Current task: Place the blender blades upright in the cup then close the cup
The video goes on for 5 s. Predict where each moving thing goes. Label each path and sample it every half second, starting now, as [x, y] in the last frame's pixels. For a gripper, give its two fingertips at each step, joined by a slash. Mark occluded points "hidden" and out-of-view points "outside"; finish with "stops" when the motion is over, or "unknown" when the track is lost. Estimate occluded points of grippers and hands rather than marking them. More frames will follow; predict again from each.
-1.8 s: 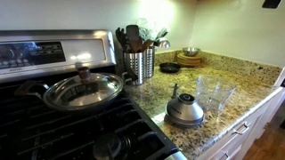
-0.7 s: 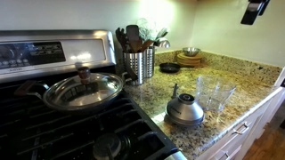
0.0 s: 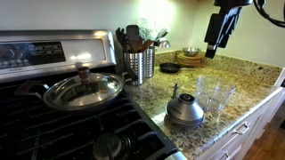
gray blender blade shaft: [175, 93] [175, 93] [175, 93] [175, 93] [175, 93] [175, 93] [175, 93] [175, 92] [174, 90] [178, 74] [190, 65]
gripper: [220, 47]/[209, 57] [217, 48]/[206, 57] [202, 59]/[190, 67] [189, 70]/[178, 77] [183, 77]/[172, 84] [180, 82]/[169, 89] [180, 85]/[170, 92] [178, 89]/[173, 92] [176, 87]/[172, 89] [179, 71]/[176, 73] [190, 57]/[186, 59]

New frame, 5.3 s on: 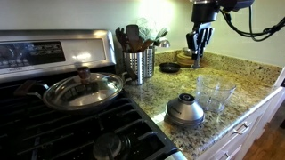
gray blender blade shaft: [197, 61] [213, 73] [217, 78] [216, 81] [214, 85] [211, 90] [211, 91] [210, 93] [210, 94] stops
gripper: [199, 57]/[195, 60] [216, 69]/[211, 71] [219, 73]/[215, 75] [219, 77]/[214, 79] [218, 80]/[213, 82] [214, 86]/[209, 88] [213, 88]/[208, 90] [213, 89]/[208, 91] [217, 86]/[205, 91] [218, 80]/[203, 86] [223, 82]/[207, 87]

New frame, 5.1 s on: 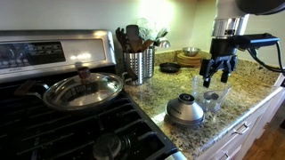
gray blender blade shaft: [211, 96] [211, 96] [211, 96] [211, 96] [211, 96] [211, 96] [210, 96] [210, 96] [208, 96] [208, 95] [208, 90]
gripper: [222, 82]/[207, 87] [221, 83]/[203, 86] [221, 84]/[203, 86] [222, 83]/[202, 85] [223, 81]/[203, 82] [222, 85]/[203, 87] [220, 88]/[202, 90] [220, 93]/[204, 95] [219, 94]/[203, 97] [213, 99]/[207, 100] [211, 95]/[207, 96]

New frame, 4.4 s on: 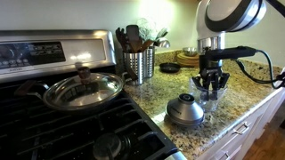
gray blender blade shaft: [208, 96] [208, 91] [208, 86] [207, 75] [210, 59] [211, 54] [210, 63] [208, 77] [208, 87] [209, 91] [209, 92]
gripper: [214, 99]/[207, 100] [211, 97]/[207, 97] [211, 89]/[208, 90] [211, 77]/[208, 77] [215, 57]/[211, 57] [214, 53]/[211, 53] [212, 65]/[209, 65] [210, 79]/[206, 78] [210, 86]/[207, 85] [215, 93]/[204, 89] [220, 89]/[202, 81]

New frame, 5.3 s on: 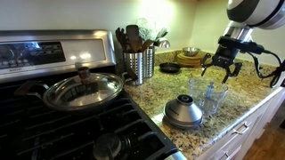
gripper: [223, 83]/[203, 77] [223, 85]/[203, 79] [227, 82]/[207, 77] [228, 78]/[210, 74] [224, 79]/[212, 76] [224, 81]/[207, 78] [216, 84]/[209, 83] [221, 85]/[207, 83] [216, 86]/[211, 85] stops

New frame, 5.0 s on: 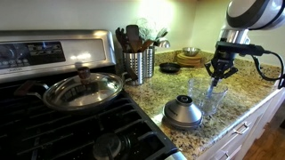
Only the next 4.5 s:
gray blender blade shaft: [210, 91] [210, 91] [210, 91] [211, 90] [211, 90] [211, 90] [212, 90] [213, 85] [216, 76] [221, 66]
gripper: [215, 86]/[213, 85] [215, 83]/[213, 82] [217, 78]/[213, 77] [224, 78]/[209, 77] [227, 81]/[208, 79] [221, 84]/[211, 83] [216, 84]/[214, 83] [216, 83]/[214, 82] [218, 72]/[216, 72] [225, 58]/[222, 58]

